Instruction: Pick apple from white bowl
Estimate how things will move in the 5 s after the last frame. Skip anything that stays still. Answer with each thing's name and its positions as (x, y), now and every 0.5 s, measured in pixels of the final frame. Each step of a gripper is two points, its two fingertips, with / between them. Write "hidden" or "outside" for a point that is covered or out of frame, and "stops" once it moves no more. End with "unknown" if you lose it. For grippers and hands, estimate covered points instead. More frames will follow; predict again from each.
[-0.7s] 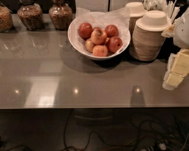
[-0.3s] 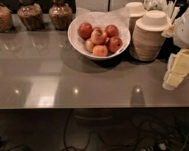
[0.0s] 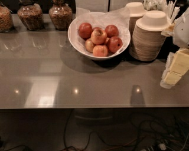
robot gripper: (165, 86)/(162, 34) (152, 78)/(156, 31) (137, 70)/(146, 28) (126, 63)/(136, 26) (119, 61)/(128, 26) (114, 59)/(125, 24) (106, 51)/(118, 23) (99, 41)/(109, 24) (94, 41)/(104, 24) (91, 43)/(101, 24) (91, 44)/(100, 26)

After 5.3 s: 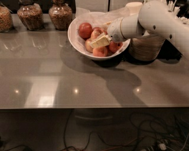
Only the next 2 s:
red-yellow apple: (99, 36) (99, 36) (99, 36) (101, 36) (102, 35)
robot gripper: (92, 45)/(100, 27) (92, 45)/(100, 29) (93, 43)/(100, 30) (96, 43)/(103, 29) (97, 43)/(105, 28)

